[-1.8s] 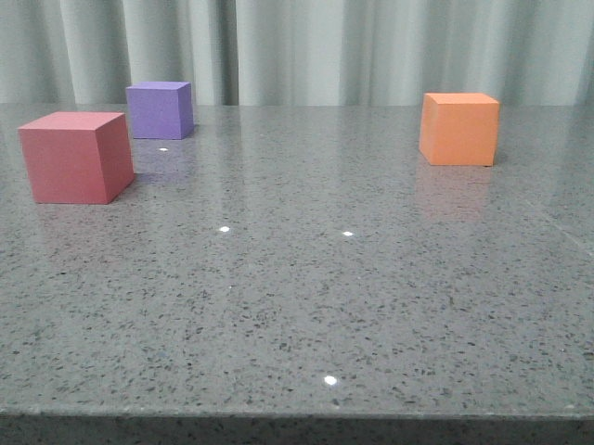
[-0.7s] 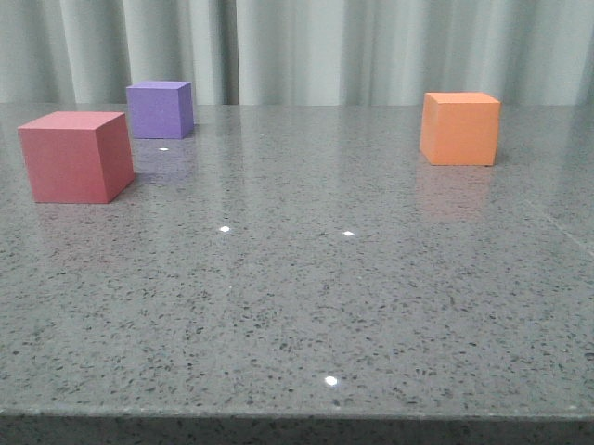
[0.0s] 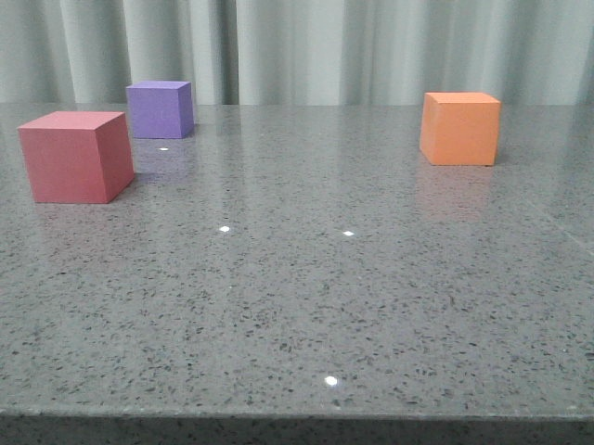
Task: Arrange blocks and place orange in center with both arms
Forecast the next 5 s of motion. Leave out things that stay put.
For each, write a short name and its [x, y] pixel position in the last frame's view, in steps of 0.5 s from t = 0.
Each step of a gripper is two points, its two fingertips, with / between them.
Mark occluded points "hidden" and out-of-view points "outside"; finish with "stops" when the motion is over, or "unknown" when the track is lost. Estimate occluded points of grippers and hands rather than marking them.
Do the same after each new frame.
orange block: [459, 129] [459, 129] [459, 129] [461, 125] [397, 90] [306, 93] [286, 123] [285, 128] stops
right gripper: outside [492, 0]/[568, 4] [446, 61]/[526, 65] [430, 109]/[504, 107] [365, 90]/[435, 86] [272, 92]/[339, 98] [246, 111]/[323, 123] [262, 75]/[346, 88] outside outside outside

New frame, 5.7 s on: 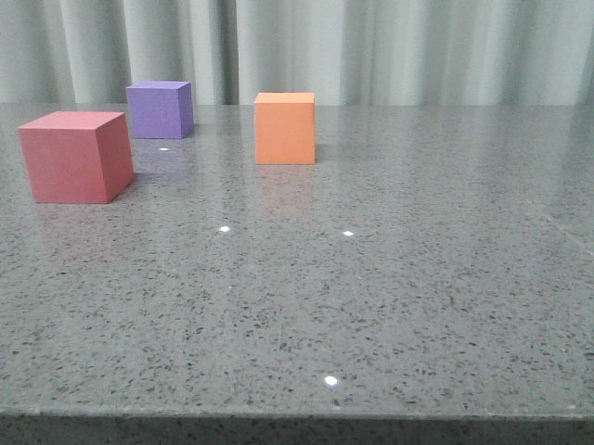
orange block: [285, 128] [285, 128] [285, 128] [285, 128] [285, 128] [285, 128] [285, 128] [285, 128] [285, 128] [285, 128] [275, 109]
left gripper: outside outside outside outside outside outside outside [209, 37]/[305, 21] [223, 72]/[314, 64] [241, 116]/[324, 117] [245, 110]/[309, 113]

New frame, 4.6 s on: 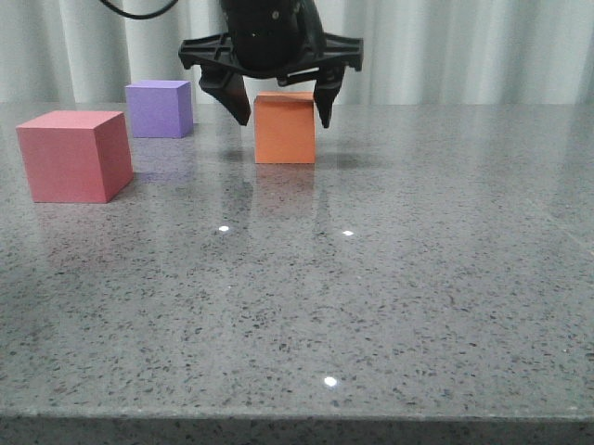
orange block: [285, 128] [267, 92] [226, 6] [128, 11] [103, 45] [108, 85] [116, 111] [120, 125] stops
left gripper: [244, 125]/[326, 128] [236, 91]/[301, 95] [191, 0]/[264, 3] [88, 0]/[164, 11] [60, 37]/[138, 47] [68, 79]/[142, 87] [76, 105]/[148, 113] [80, 119]/[151, 129] [71, 121]/[168, 129] outside outside

